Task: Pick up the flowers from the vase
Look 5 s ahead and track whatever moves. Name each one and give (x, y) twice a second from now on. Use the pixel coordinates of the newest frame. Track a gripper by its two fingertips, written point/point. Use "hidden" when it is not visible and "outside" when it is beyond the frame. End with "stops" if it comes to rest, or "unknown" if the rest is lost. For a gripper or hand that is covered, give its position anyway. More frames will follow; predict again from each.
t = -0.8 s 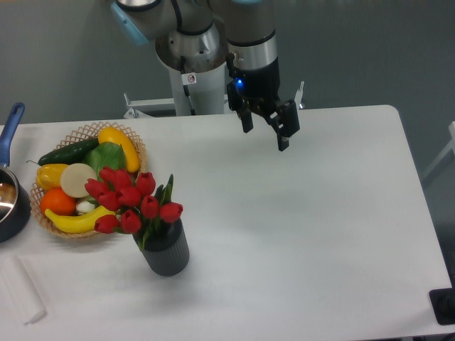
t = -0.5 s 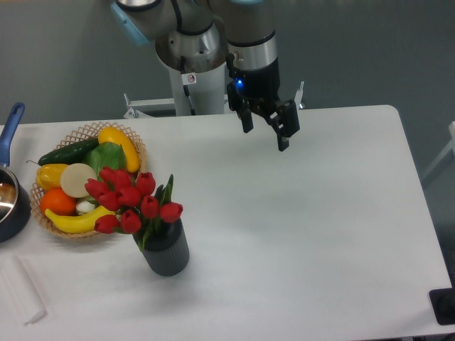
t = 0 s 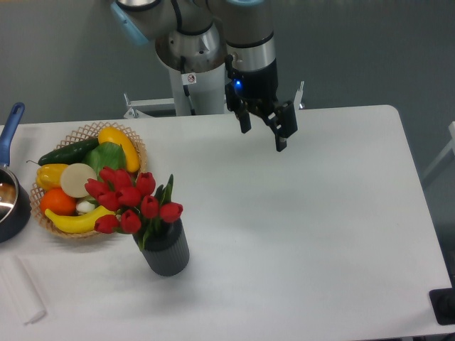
gripper: (280, 147)/(248, 131) (276, 150)/(242, 135) (255, 167)/(217, 152) (218, 177)/(181, 156) (194, 191)/(163, 164) (190, 198)/(159, 169) (199, 217)/(167, 187) (189, 221)/(158, 190) (176, 224)/(148, 192) (167, 222)/(141, 190) (166, 230)/(140, 196)

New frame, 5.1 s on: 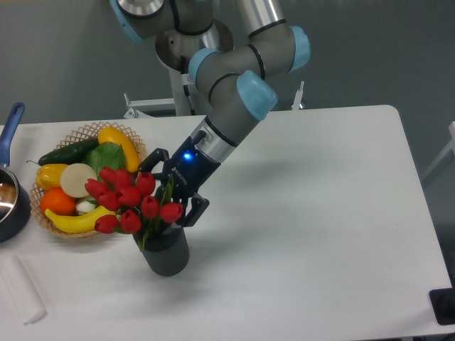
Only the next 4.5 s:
red tulip bouquet: (136, 207) (133, 209) (131, 210) (132, 202) (133, 187) (135, 172) (138, 156) (165, 143) (212, 137) (263, 142)
dark gray ribbed vase: (163, 245) (160, 244) (157, 240) (154, 237) (154, 237) (154, 237) (153, 235) stops
gripper: (163, 232)/(138, 198) (153, 229)/(137, 206) (146, 221)/(142, 215) (143, 215)/(139, 209) (148, 202)/(143, 197) (148, 194)/(142, 188) (142, 180)/(136, 173) (165, 166)/(158, 160) (205, 162)/(198, 156) (275, 168)/(266, 163)

